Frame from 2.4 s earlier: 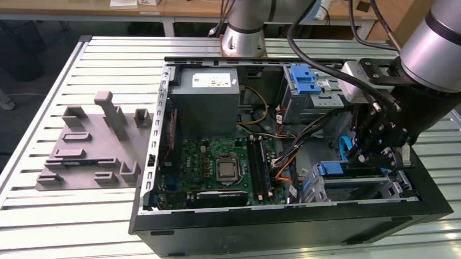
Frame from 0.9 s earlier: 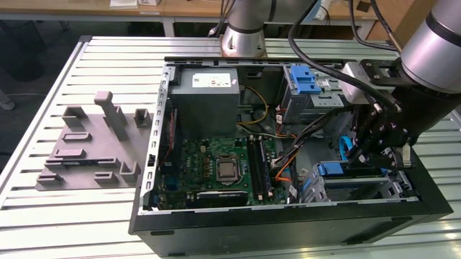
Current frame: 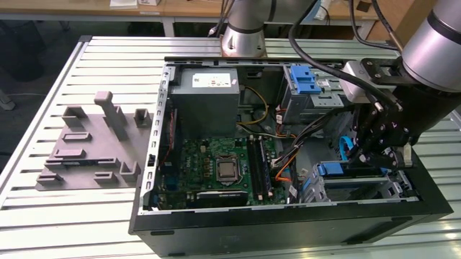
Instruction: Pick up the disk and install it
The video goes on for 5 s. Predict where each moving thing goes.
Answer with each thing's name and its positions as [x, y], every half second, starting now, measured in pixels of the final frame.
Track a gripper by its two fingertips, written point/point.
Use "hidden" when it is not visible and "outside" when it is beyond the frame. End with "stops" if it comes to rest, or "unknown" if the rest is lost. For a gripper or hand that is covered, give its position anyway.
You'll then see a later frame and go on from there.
black robot gripper: [349, 160]/[351, 165] [349, 161]/[351, 166] [349, 162]/[351, 166] [348, 163]/[350, 167] [347, 163]/[349, 168] [347, 163]/[349, 168] [347, 163]/[349, 168] [346, 160]/[350, 169] [346, 153]/[353, 172] [346, 146]/[357, 174] [348, 144]/[359, 172]

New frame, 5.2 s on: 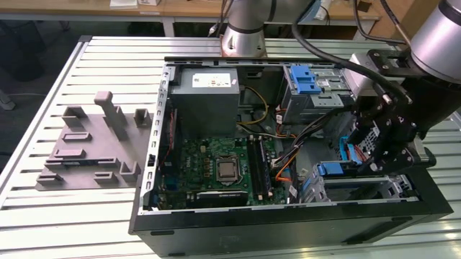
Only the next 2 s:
black robot gripper: [349, 142]/[359, 171] [350, 145]/[359, 168] [351, 147]/[358, 164] [353, 149]/[358, 160] [354, 151]/[357, 157]

